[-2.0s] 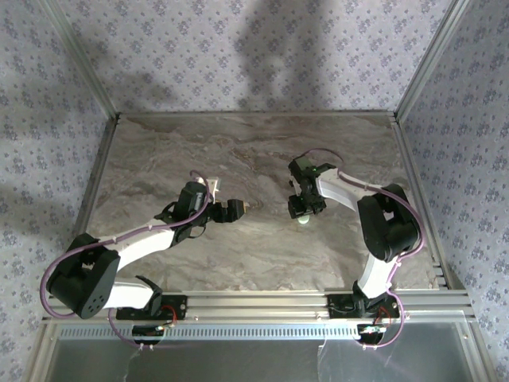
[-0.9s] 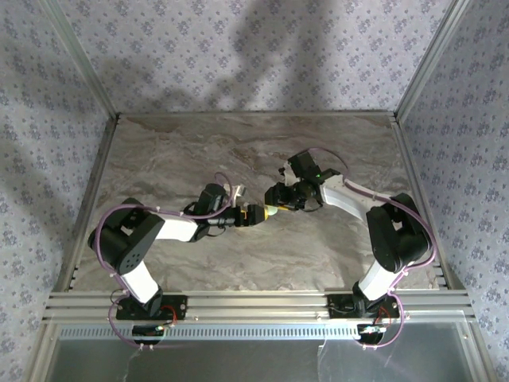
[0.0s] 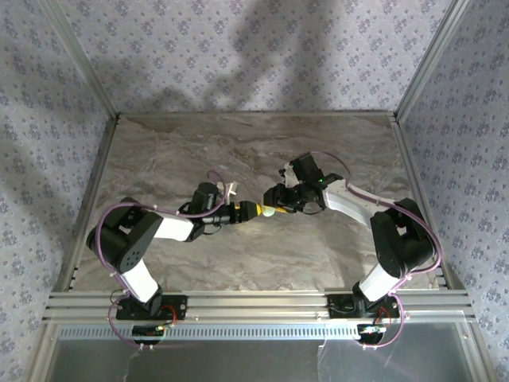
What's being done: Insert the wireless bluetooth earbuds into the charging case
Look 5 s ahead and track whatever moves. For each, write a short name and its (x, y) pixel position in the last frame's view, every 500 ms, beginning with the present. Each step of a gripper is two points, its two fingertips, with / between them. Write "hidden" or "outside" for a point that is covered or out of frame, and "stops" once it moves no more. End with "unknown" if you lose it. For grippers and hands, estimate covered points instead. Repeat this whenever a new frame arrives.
mint green charging case: (268, 211) (266, 212) (264, 213) (261, 214) (257, 214) (254, 214) stops
robot's left gripper: (249, 213)/(260, 210) (251, 213)/(260, 211) (250, 214)/(258, 211) (244, 213)/(253, 209) (246, 205)/(246, 205) (247, 211)/(247, 211) (249, 212)/(249, 212) (252, 212)/(253, 211) (250, 209)/(253, 209) (209, 192)/(230, 191) (194, 186)/(218, 179)
robot's right gripper: (264, 204)/(272, 207) (261, 207)/(269, 210) (261, 206)/(269, 210) (262, 205)/(271, 208) (259, 208)/(266, 211) (251, 206)/(258, 210) (247, 207)/(258, 214) (251, 206)/(265, 214) (254, 203)/(270, 209) (256, 195)/(278, 193) (273, 200)/(296, 196)

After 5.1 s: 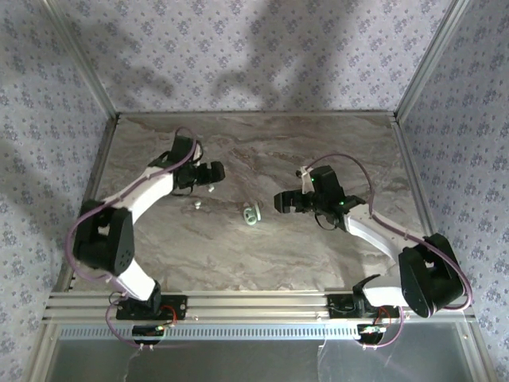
mint green earbud: (211, 189) (211, 189) (211, 189) (215, 193) (219, 198) (223, 205) (226, 224) hidden hidden hidden hidden
robot's left gripper: (195, 180)/(220, 174) (199, 178)/(217, 176) (207, 185)/(216, 184) (209, 185)/(216, 185) (215, 188)/(218, 188) (226, 200)/(229, 201) (229, 220)/(232, 221) (218, 227)/(224, 230) (218, 224)/(226, 228) (216, 225)/(223, 231) (216, 229)/(222, 234)
robot's right gripper: (276, 200)/(299, 196) (278, 194)/(298, 193) (282, 194)/(295, 193) (283, 194)/(294, 193) (283, 194)/(294, 193) (286, 190)/(298, 189) (286, 190)/(298, 189) (286, 190)/(298, 190) (290, 186)/(303, 185) stops

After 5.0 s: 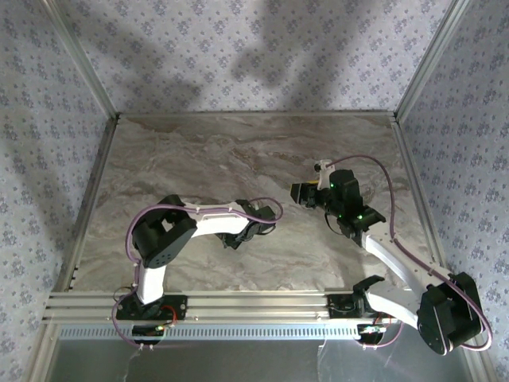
robot's left gripper: (216, 229)/(222, 234) (217, 228)/(222, 234) (218, 228)/(222, 232) (219, 225)/(223, 227) (227, 213)/(231, 214) (240, 210)/(244, 210) (246, 211)/(250, 211) (249, 214)/(253, 214) (250, 215)/(253, 215) stops

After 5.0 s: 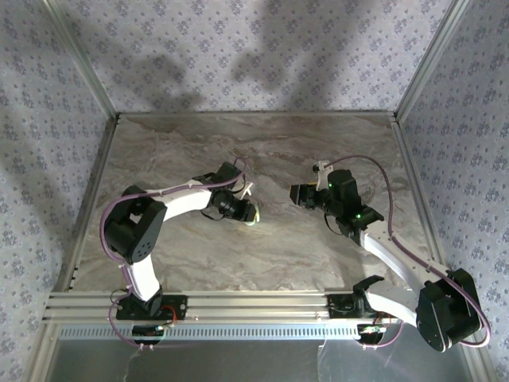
robot's left gripper: (248, 218)/(254, 218) (245, 218)/(251, 219) (240, 211)/(249, 213) (219, 209)/(242, 211) (197, 213)/(222, 210) (180, 214)/(205, 206) (179, 214)/(204, 206) (180, 213)/(205, 205) (178, 214)/(203, 205) (185, 200)/(208, 191) (194, 199)/(216, 191)
robot's right gripper: (292, 188)/(306, 186) (292, 188)/(306, 186) (290, 188)/(305, 187) (274, 199)/(294, 194) (254, 209)/(276, 197) (245, 221)/(267, 206) (255, 219)/(277, 205) (260, 216)/(281, 203) (257, 206)/(280, 194) (264, 197)/(288, 191) (260, 201)/(285, 192)

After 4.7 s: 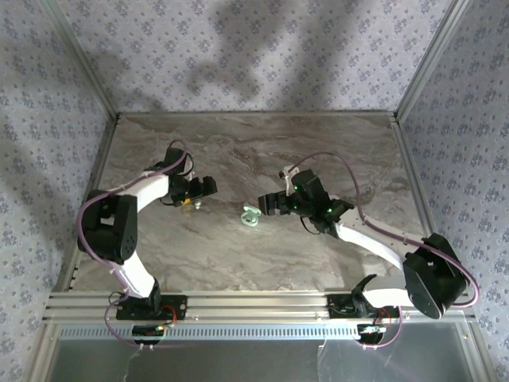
mint green earbud: (197, 205) (197, 205) (201, 207) (204, 208) (204, 208) (204, 208) (204, 209) (204, 209) (206, 209) (212, 208) hidden
robot's left gripper: (190, 200)/(213, 191) (194, 199)/(216, 191) (199, 204)/(221, 197) (201, 210)/(223, 203) (193, 207)/(208, 201) (196, 206)/(205, 203) (197, 207)/(203, 205) (199, 208)/(205, 207) (201, 207)/(205, 206) (210, 205)/(214, 204) (225, 211)/(228, 212)
robot's right gripper: (261, 199)/(286, 192) (261, 202)/(285, 193) (260, 203)/(284, 194) (260, 203)/(284, 194) (260, 201)/(284, 192) (260, 202)/(282, 192) (260, 202)/(282, 193) (260, 202)/(282, 193) (260, 203)/(282, 193) (261, 202)/(283, 193) (283, 190)/(307, 187)

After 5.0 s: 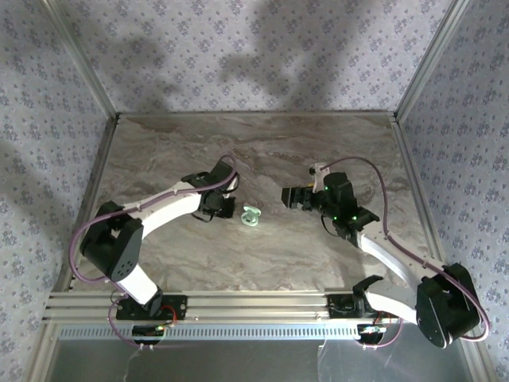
robot's left gripper: (225, 211)/(228, 212) (239, 209)/(242, 210) (243, 209)/(246, 211) (244, 212)/(247, 213) (245, 211)/(249, 215) (246, 211)/(252, 217) (242, 208)/(251, 215) (221, 213)/(237, 218) (210, 224)/(232, 224) (204, 223)/(225, 220) (205, 223)/(226, 219)
robot's right gripper: (284, 190)/(307, 187) (282, 190)/(303, 188) (283, 189)/(305, 188) (283, 189)/(305, 188) (283, 189)/(305, 188) (283, 189)/(305, 188) (283, 189)/(304, 188) (273, 194)/(293, 191) (250, 208)/(269, 200) (250, 218)/(269, 207) (259, 218)/(278, 207)

